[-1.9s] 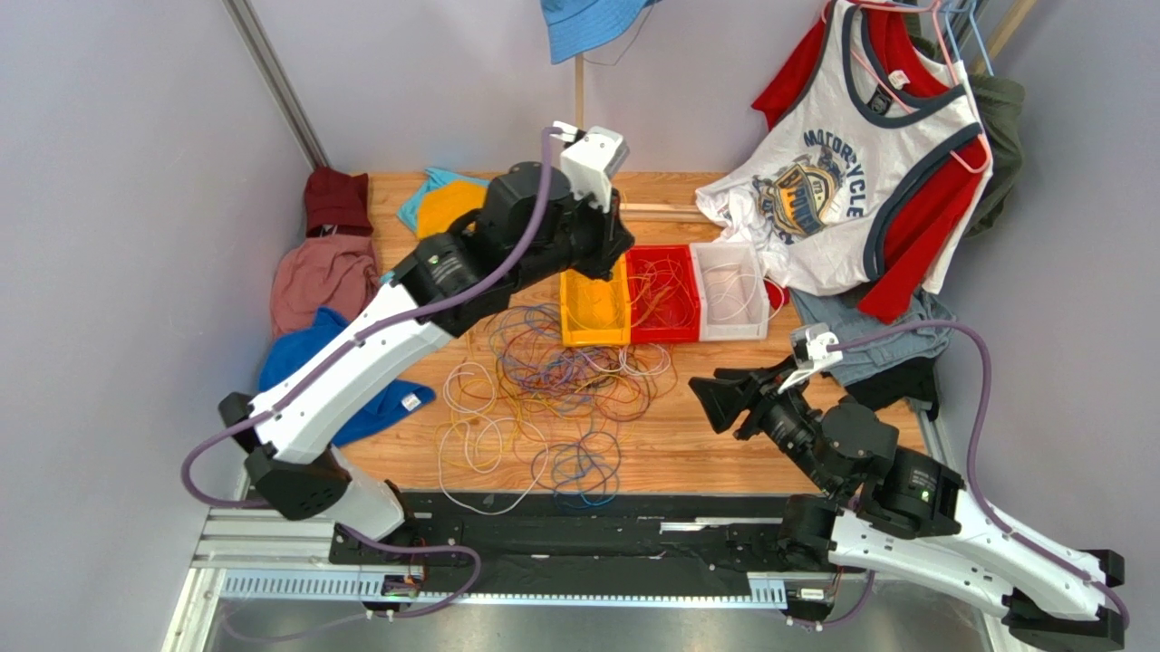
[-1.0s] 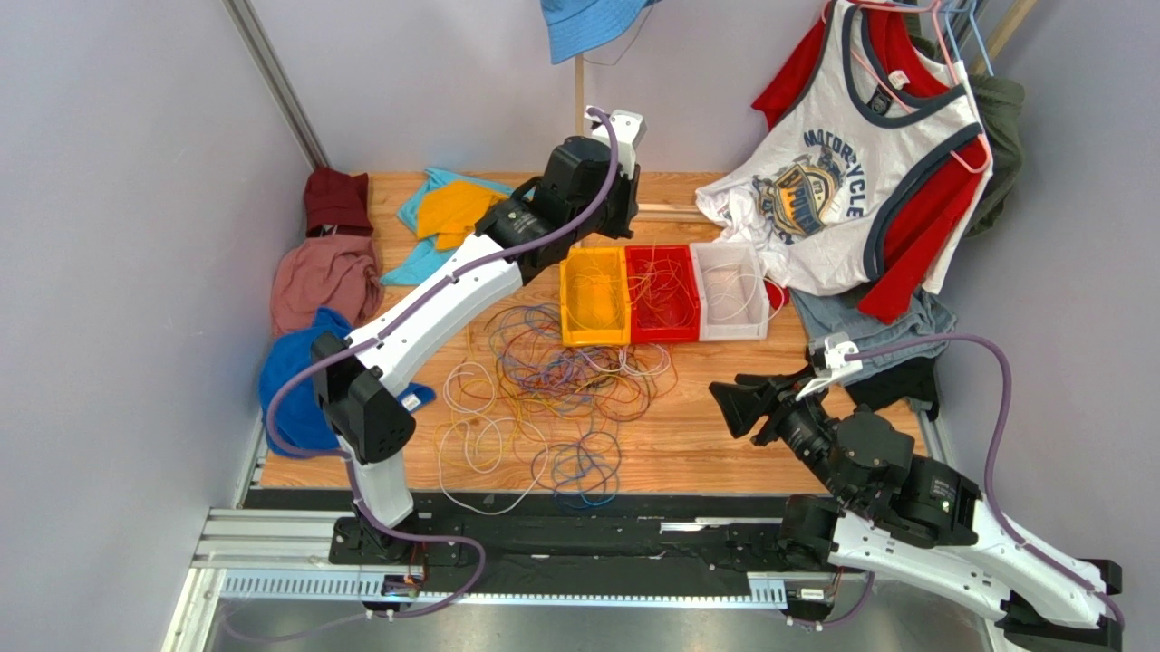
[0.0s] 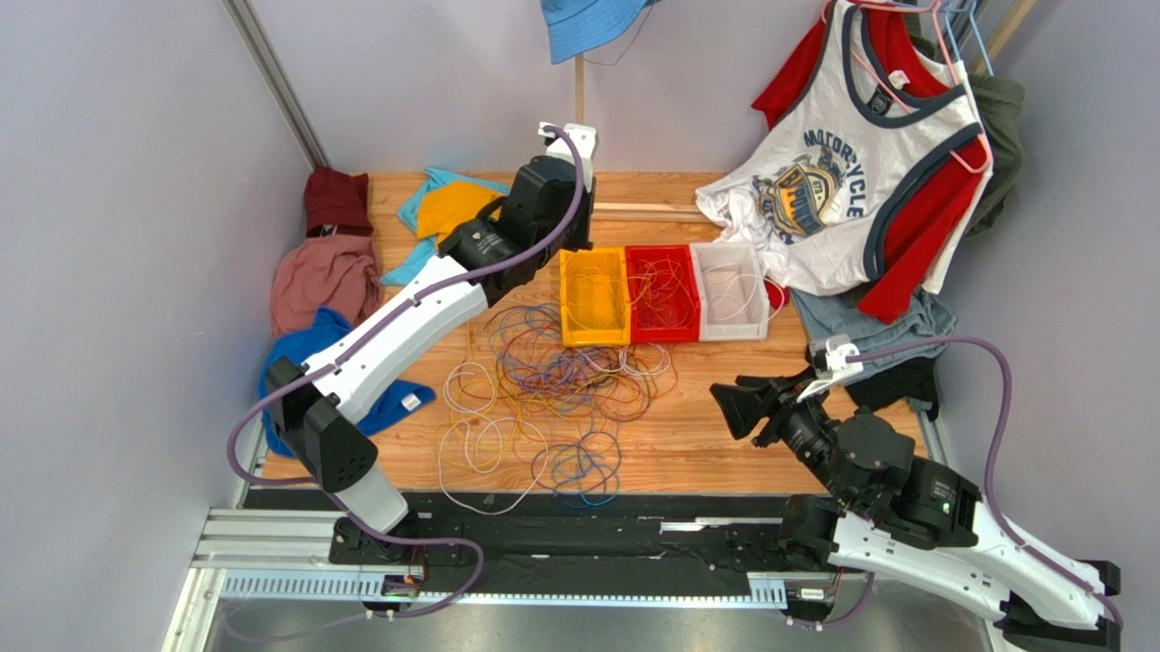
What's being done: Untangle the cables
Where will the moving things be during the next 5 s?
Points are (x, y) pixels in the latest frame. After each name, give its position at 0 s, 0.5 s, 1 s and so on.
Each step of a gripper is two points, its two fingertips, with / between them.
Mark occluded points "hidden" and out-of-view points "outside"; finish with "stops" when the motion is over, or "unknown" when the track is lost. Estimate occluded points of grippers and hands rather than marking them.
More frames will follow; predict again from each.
robot's left gripper: (584, 216)/(584, 216) (601, 227)/(601, 227) (626, 250)/(626, 250) (663, 231)/(663, 231) (651, 257)/(651, 257) (622, 279)/(622, 279) (600, 257)/(606, 258) (564, 255)/(598, 260) (571, 243)/(599, 246) (626, 279)/(626, 279) (620, 287)/(620, 287)

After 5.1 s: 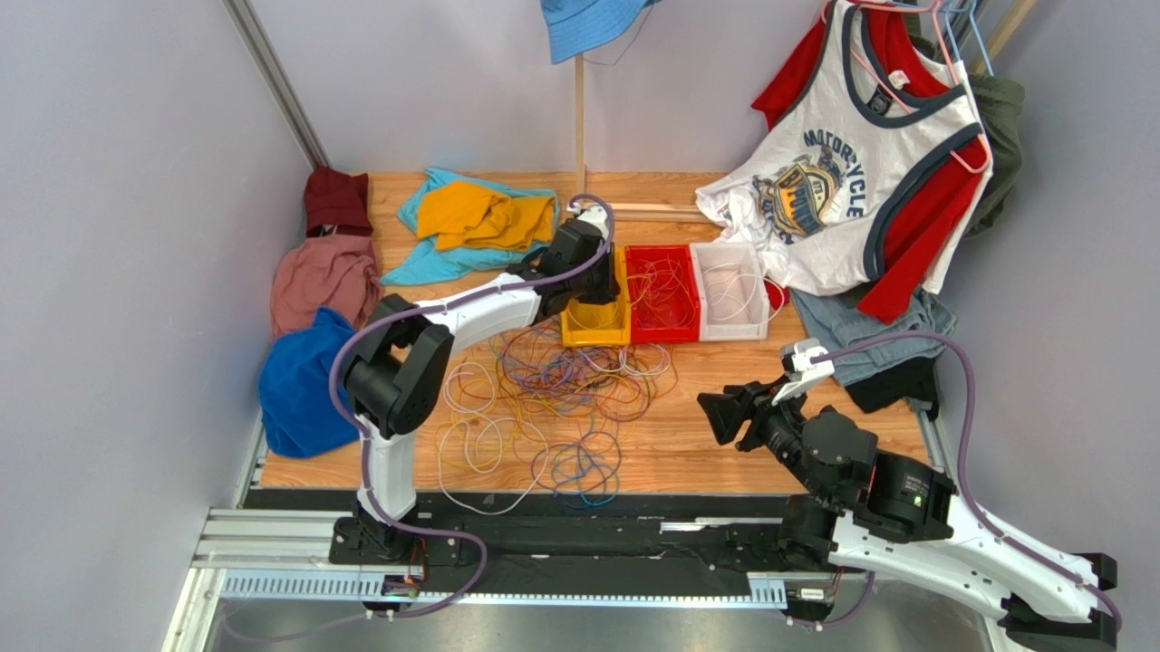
robot's left gripper: (617, 288)/(617, 288) (603, 304)/(603, 304) (600, 280)/(600, 280) (574, 233)/(614, 234) (620, 287)/(656, 301) (626, 285)/(646, 292) (634, 296)/(634, 296) (595, 290)/(595, 290) (589, 301)/(589, 301) (566, 295)/(604, 300) (558, 267)/(599, 270)

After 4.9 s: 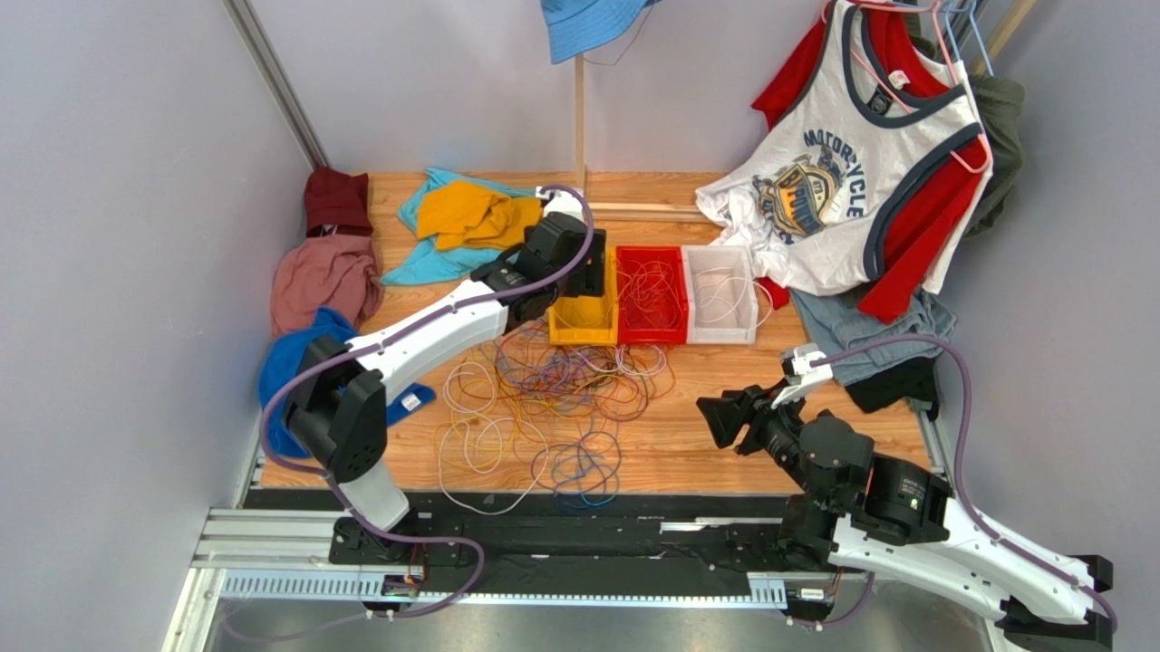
white cable: (625, 362) (625, 362) (625, 362) (625, 362) (625, 362) (625, 362) (619, 362) (604, 353) (663, 316) (723, 271) (713, 274)
robot's left gripper: (558, 271)/(599, 274) (505, 309)/(548, 310) (470, 408)/(507, 404) (467, 421)/(501, 415) (471, 426)/(505, 420) (474, 426)/(509, 420) (474, 425)/(508, 419) (469, 403)/(503, 398) (497, 383)/(508, 384) (504, 392)/(516, 393) (503, 402)/(518, 402)
robot's right gripper: (701, 400)/(723, 394) (681, 406)/(704, 398) (599, 440)/(623, 427) (614, 401)/(643, 393) (611, 361)/(636, 356) (578, 365)/(601, 358) (591, 362)/(591, 362) (550, 352)/(550, 352) (699, 220)/(699, 220) (722, 188)/(722, 188) (732, 156)/(732, 156)

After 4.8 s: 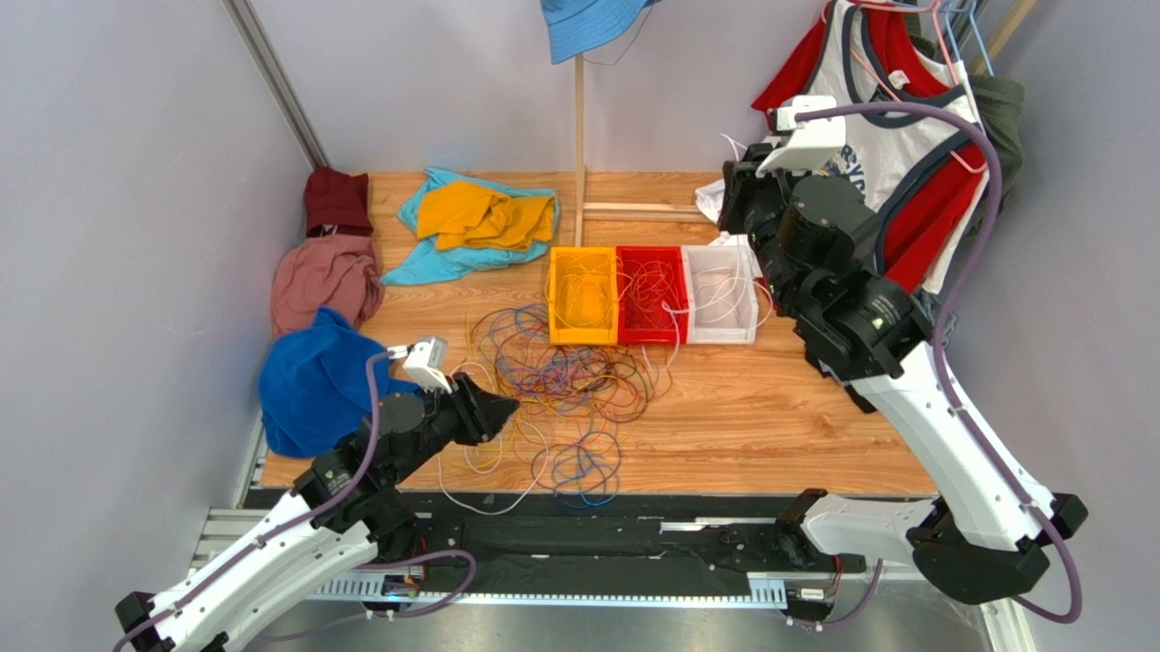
white cable: (707, 277) (727, 268) (725, 284) (723, 291) stops
robot's left gripper: (503, 400)/(517, 400) (505, 408)/(519, 408) (510, 411)/(525, 411) (518, 416)/(533, 416) (521, 416)/(535, 416) (517, 416)/(533, 416) (483, 411)/(520, 407) (484, 425)/(521, 418) (480, 410)/(523, 402) (512, 386)/(550, 376) (506, 344)/(506, 344)
robot's right gripper: (733, 163)/(733, 163) (742, 145)/(742, 145) (735, 163)/(735, 163) (728, 202)/(728, 202) (707, 244)/(707, 244) (707, 249)/(728, 252) (602, 351)/(619, 344) (604, 425)/(617, 417) (631, 398)/(646, 391) (633, 406)/(647, 400) (653, 403)/(667, 397)

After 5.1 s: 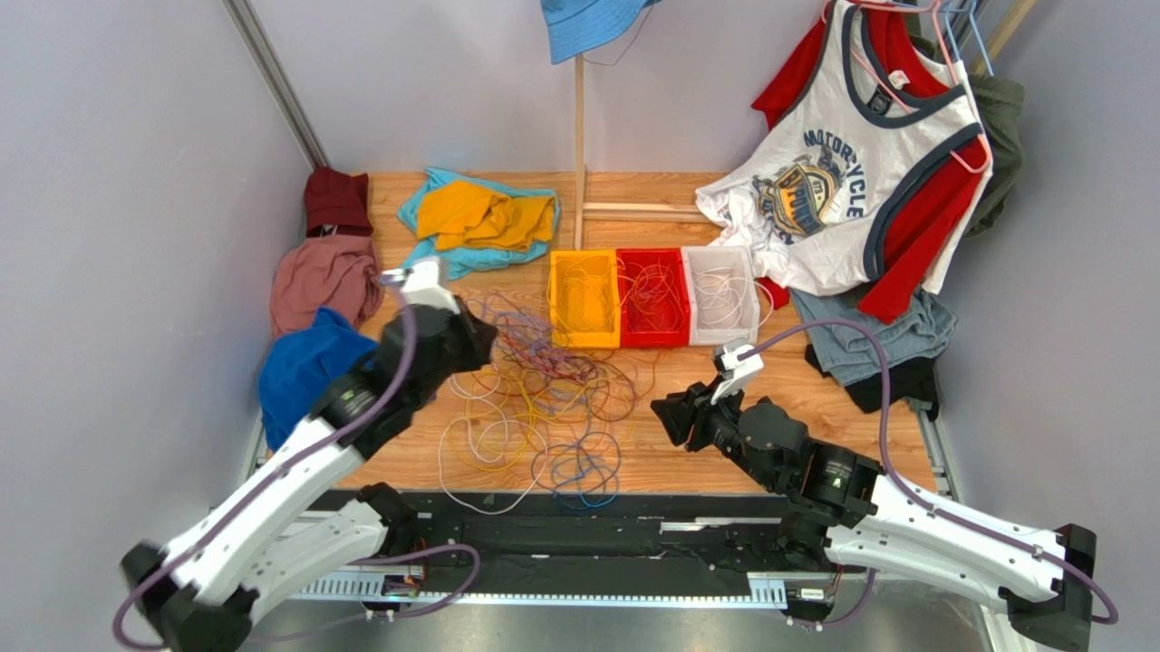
red cable: (569, 368) (544, 364) (537, 366) (536, 366) (539, 363) (540, 362) (540, 362) (540, 364) (548, 358) (607, 315) (641, 287)
robot's left gripper: (493, 329)/(493, 329) (483, 327)/(483, 327) (484, 351)/(484, 351) (484, 354)/(484, 354) (487, 337)/(487, 337) (494, 331)/(494, 331) (495, 331)/(495, 331) (496, 338)/(496, 338) (437, 364)/(484, 358) (412, 383)/(459, 372) (431, 402)/(472, 387)
robot's right gripper: (653, 403)/(667, 397) (621, 418)/(637, 409) (561, 367)/(582, 349) (530, 382)/(548, 362) (532, 430)/(548, 405) (529, 397)/(553, 374) (517, 390)/(541, 368) (519, 363)/(520, 363) (570, 281)/(570, 281) (620, 227)/(620, 227) (683, 197)/(683, 197)

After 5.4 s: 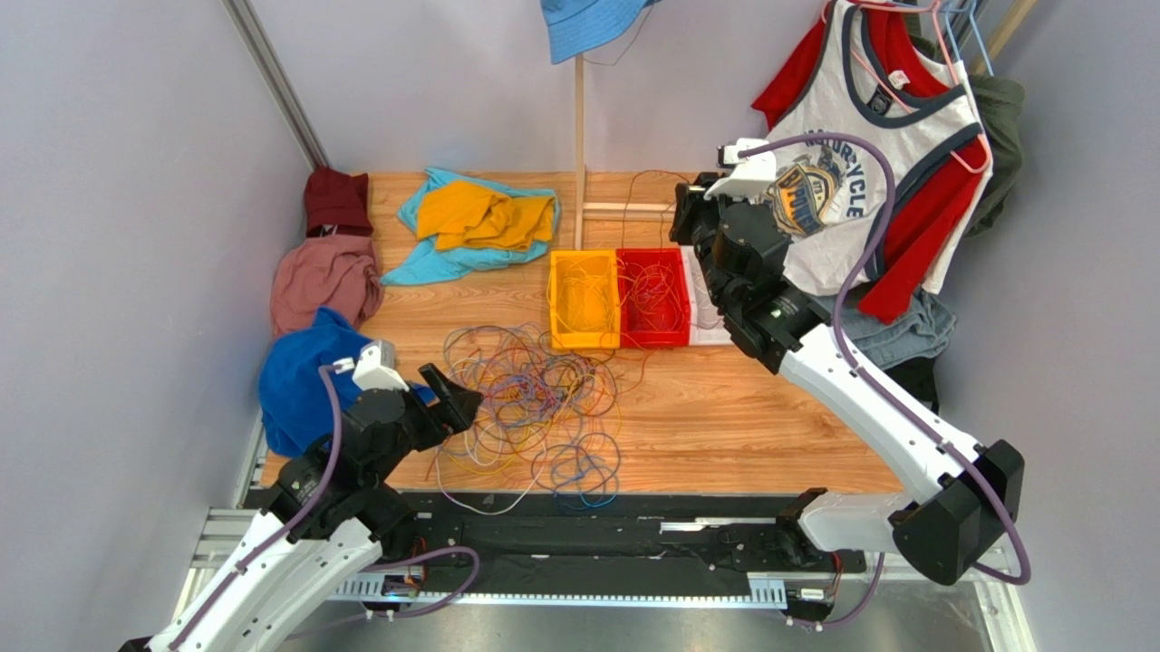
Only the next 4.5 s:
red cable: (643, 281) (647, 274) (647, 291) (645, 304) stops
robot's right gripper: (684, 184)/(684, 184) (692, 175)/(692, 175) (683, 223)/(683, 223) (680, 263)/(680, 263) (673, 261)/(700, 266) (714, 247)/(719, 248) (694, 215)/(694, 215) (667, 289)/(667, 289) (674, 242)/(683, 243) (712, 257)/(728, 260)

